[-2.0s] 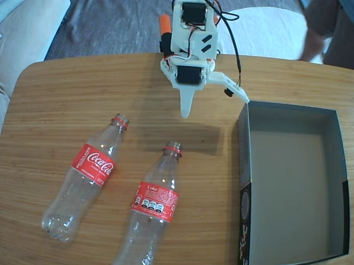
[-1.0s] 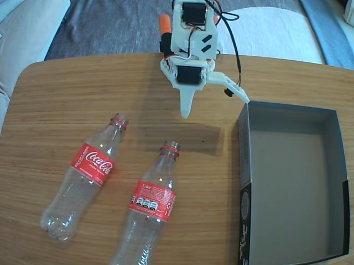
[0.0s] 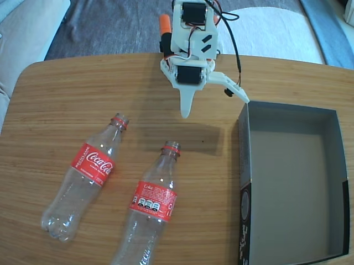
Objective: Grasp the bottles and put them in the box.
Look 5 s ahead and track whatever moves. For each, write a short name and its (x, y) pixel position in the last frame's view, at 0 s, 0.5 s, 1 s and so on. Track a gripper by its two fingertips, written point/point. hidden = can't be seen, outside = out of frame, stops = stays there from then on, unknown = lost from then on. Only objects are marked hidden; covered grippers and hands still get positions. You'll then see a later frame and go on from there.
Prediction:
gripper: (186, 116)/(186, 116) (186, 116)/(186, 116) (186, 116)/(186, 116) (186, 116)/(186, 116) (186, 116)/(186, 116) (186, 115)/(186, 115) (186, 110)/(186, 110) (186, 120)/(186, 120) (181, 134)/(181, 134) (181, 119)/(203, 127) (173, 128)/(205, 142)

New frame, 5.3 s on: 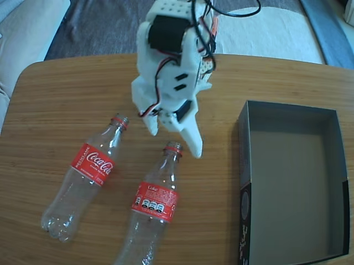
clear plastic Coca-Cola bottle: (150, 211) (148, 211) (148, 211) (149, 211) (146, 211) (137, 210) (134, 211) (139, 216) (179, 218) (273, 195) (309, 185)
gripper: (157, 136)/(193, 158) (154, 148)/(193, 166) (153, 152)/(192, 168) (154, 158)/(190, 174) (153, 164)/(181, 177) (154, 164)/(167, 170) (155, 161)/(166, 166) (160, 161)/(171, 166) (199, 154)/(212, 159) (267, 132)/(281, 133) (286, 114)/(298, 114)

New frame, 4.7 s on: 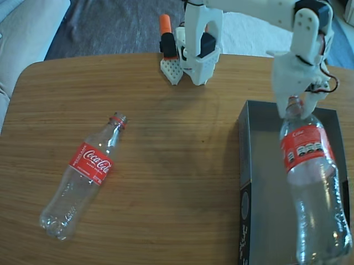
clear plastic Coca-Cola bottle: (314, 184) (305, 185) (291, 190) (285, 194) (273, 195) (272, 195) (278, 195) (277, 195) stops
gripper: (286, 118)/(298, 118) (285, 118)/(298, 118) (275, 125)/(287, 126) (271, 132)/(282, 133) (269, 132)/(283, 134) (272, 135)/(293, 139) (261, 132)/(285, 141) (202, 128)/(217, 147) (164, 109)/(168, 129) (132, 102)/(138, 120) (115, 107)/(129, 122)

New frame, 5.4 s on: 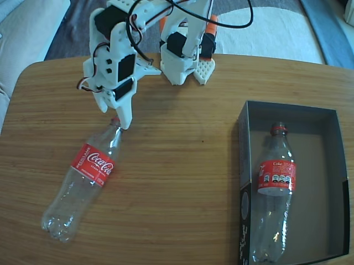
clear plastic Coca-Cola bottle: (85, 179) (84, 179) (84, 179) (84, 179) (84, 179) (84, 179) (78, 177) (72, 175) (65, 173) (59, 185) (103, 200)
gripper: (106, 115)/(122, 128) (99, 111)/(126, 133) (100, 114)/(130, 138) (104, 122)/(134, 145) (104, 127)/(134, 150) (105, 131)/(135, 153) (104, 134)/(127, 152) (103, 134)/(113, 141) (106, 137)/(114, 142) (112, 153)/(120, 160) (152, 148)/(163, 155)

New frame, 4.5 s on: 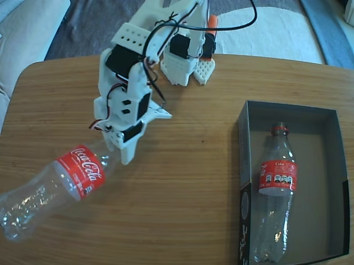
clear plastic Coca-Cola bottle: (59, 185) (107, 200) (208, 201) (285, 175) (327, 176) (337, 188) (338, 179) (334, 179) (329, 181) (323, 183) (319, 186)
gripper: (113, 153)/(121, 160) (154, 148)/(165, 154) (219, 138)/(233, 143) (283, 109)/(296, 111) (312, 113)/(324, 113) (321, 128)/(331, 129) (318, 120)/(328, 120) (316, 124)/(325, 124) (311, 125)/(319, 126) (312, 128)/(324, 129) (308, 137)/(323, 140)

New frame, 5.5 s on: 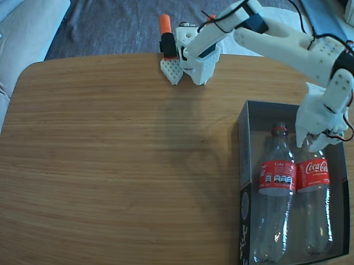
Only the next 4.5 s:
clear plastic Coca-Cola bottle: (314, 190) (321, 189) (321, 189) (318, 190) (320, 189) (322, 189) (321, 189) (317, 190) (319, 189) (323, 189)
gripper: (302, 147)/(307, 148) (290, 155)/(290, 155) (242, 149)/(242, 149) (212, 120)/(212, 121) (200, 106)/(200, 106) (196, 109)/(196, 109) (185, 112)/(185, 112) (185, 115)/(185, 115) stops

